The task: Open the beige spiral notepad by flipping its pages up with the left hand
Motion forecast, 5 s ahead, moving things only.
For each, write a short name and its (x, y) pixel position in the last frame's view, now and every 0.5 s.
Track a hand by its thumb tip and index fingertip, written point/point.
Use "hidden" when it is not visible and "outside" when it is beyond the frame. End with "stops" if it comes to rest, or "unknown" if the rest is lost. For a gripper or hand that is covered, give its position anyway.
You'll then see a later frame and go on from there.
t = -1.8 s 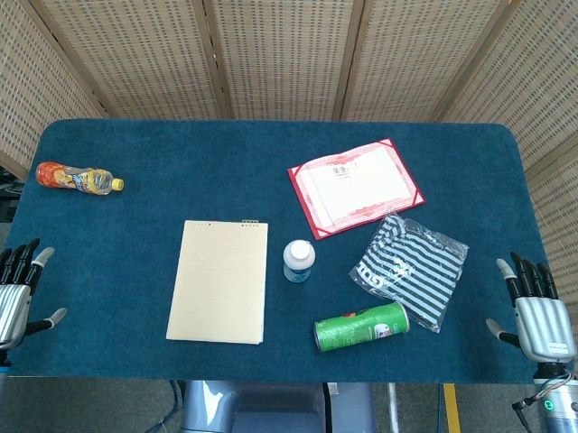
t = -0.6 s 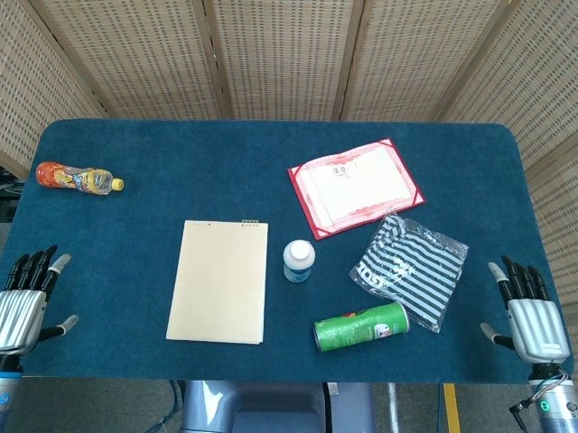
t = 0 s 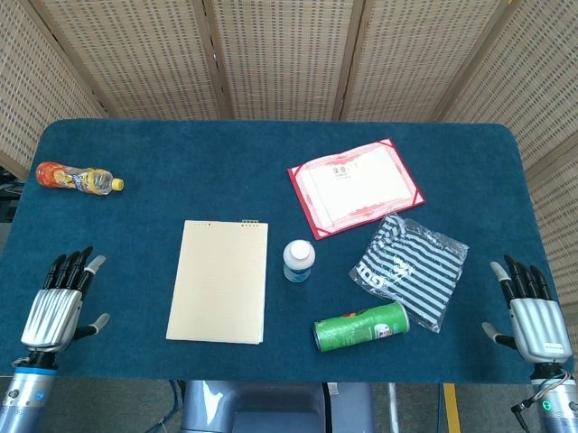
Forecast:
beige spiral notepad: (219, 281) (219, 281) (219, 281) (219, 281) (219, 281) (219, 281) (220, 280) (221, 275) (221, 267) (221, 260) (220, 256)
left robot hand: (107, 316)/(103, 257) (148, 321)/(155, 265) (178, 334)/(190, 281) (196, 341)/(210, 292) (203, 344)/(218, 296) (208, 344)/(222, 297) (211, 341)/(225, 297) (211, 334)/(223, 295) (210, 323)/(221, 292) (210, 313)/(220, 287) (206, 302)/(214, 275)
right robot hand: (484, 324)/(493, 263) (490, 322)/(501, 262) (494, 321)/(508, 260) (496, 320)/(511, 258) stops

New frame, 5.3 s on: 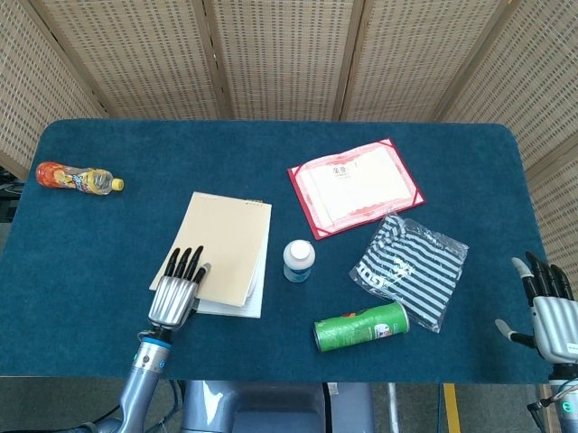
beige spiral notepad: (218, 255) (216, 255) (214, 256) (210, 260) (205, 270) (200, 283) (194, 299) (188, 314) (183, 329) stops
left robot hand: (200, 294)/(208, 265) (194, 284)/(199, 260) (189, 272)/(191, 253) (183, 274)/(185, 255) (178, 287)/(182, 268) (175, 305)/(180, 287) (169, 326)/(175, 307) (163, 346)/(169, 326) (154, 362)/(160, 342) (151, 351)/(157, 330) (159, 309)/(164, 287)

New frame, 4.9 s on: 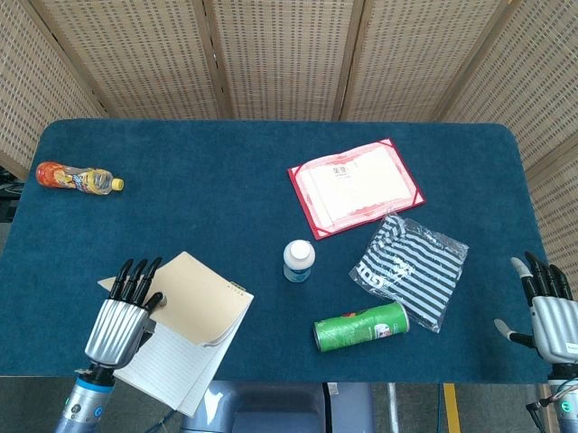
beige spiral notepad: (180, 331) (179, 327) (181, 318) (183, 308) (184, 298) (189, 285) (199, 278) (206, 275) stops
left robot hand: (156, 318)/(162, 295) (169, 276)/(172, 257) (176, 248)/(180, 230) (174, 226)/(177, 209) (180, 206)/(183, 190) (196, 188)/(200, 172) (209, 180)/(216, 156) (206, 188)/(213, 151) (173, 228)/(176, 183) (134, 274)/(133, 223) (111, 302)/(107, 247)
right robot hand: (496, 320)/(512, 258) (504, 317)/(525, 255) (507, 315)/(531, 254) (506, 315)/(530, 254) (504, 315)/(526, 254) (506, 314)/(529, 254) (509, 312)/(533, 252) (508, 313)/(532, 252) (505, 315)/(528, 254) (503, 316)/(523, 255) (501, 318)/(520, 256)

